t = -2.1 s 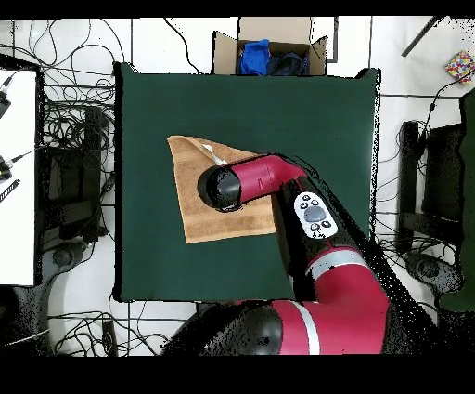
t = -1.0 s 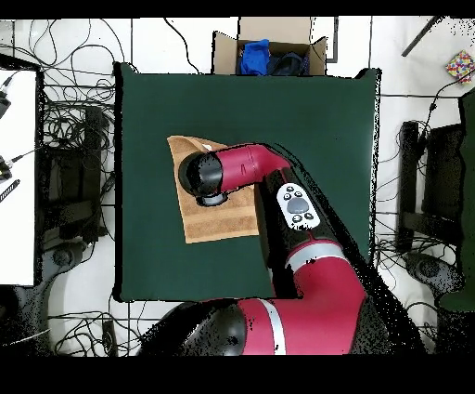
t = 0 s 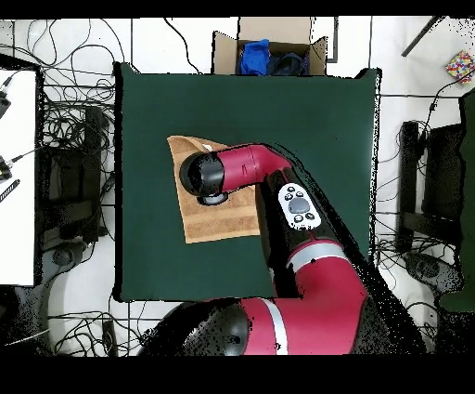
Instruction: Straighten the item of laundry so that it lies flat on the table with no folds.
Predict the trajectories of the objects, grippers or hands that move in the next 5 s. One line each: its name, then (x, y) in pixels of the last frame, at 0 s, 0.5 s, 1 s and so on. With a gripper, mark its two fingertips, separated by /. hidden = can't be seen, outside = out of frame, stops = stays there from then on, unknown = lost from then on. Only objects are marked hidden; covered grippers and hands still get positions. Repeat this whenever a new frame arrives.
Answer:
gripper: (207, 184)/(220, 180) (207, 184)/(220, 180) (207, 182)/(220, 179) (207, 178)/(220, 175) (206, 179)/(219, 176) (214, 181)/(227, 178) (230, 174)/(242, 173) (229, 170)/(241, 169) (228, 171)/(241, 170) (220, 172)/(233, 170) (217, 171)/(230, 169)

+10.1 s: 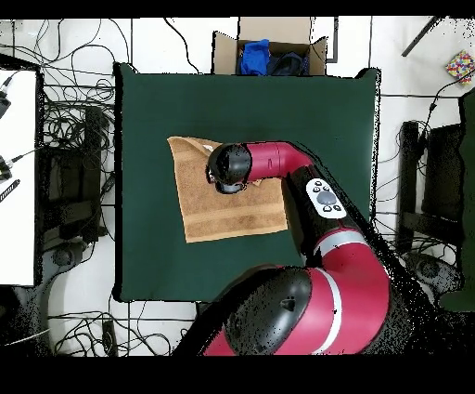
gripper: (216, 174)/(228, 172) (216, 174)/(228, 172) (216, 173)/(228, 172) (216, 172)/(228, 170) (216, 171)/(228, 170) (216, 171)/(228, 170) (218, 168)/(230, 166) (222, 157)/(235, 155) (222, 153)/(235, 151) (221, 153)/(234, 151) (219, 142)/(232, 140)

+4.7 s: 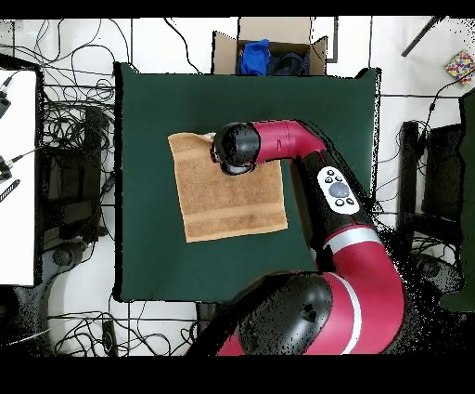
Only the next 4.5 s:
gripper: (221, 151)/(234, 149) (217, 137)/(230, 135) (216, 129)/(229, 127) (220, 130)/(234, 128) (218, 147)/(232, 144) (220, 175)/(235, 171) (218, 186)/(233, 182) (218, 186)/(233, 182) (217, 186)/(232, 182) (213, 182)/(228, 179)

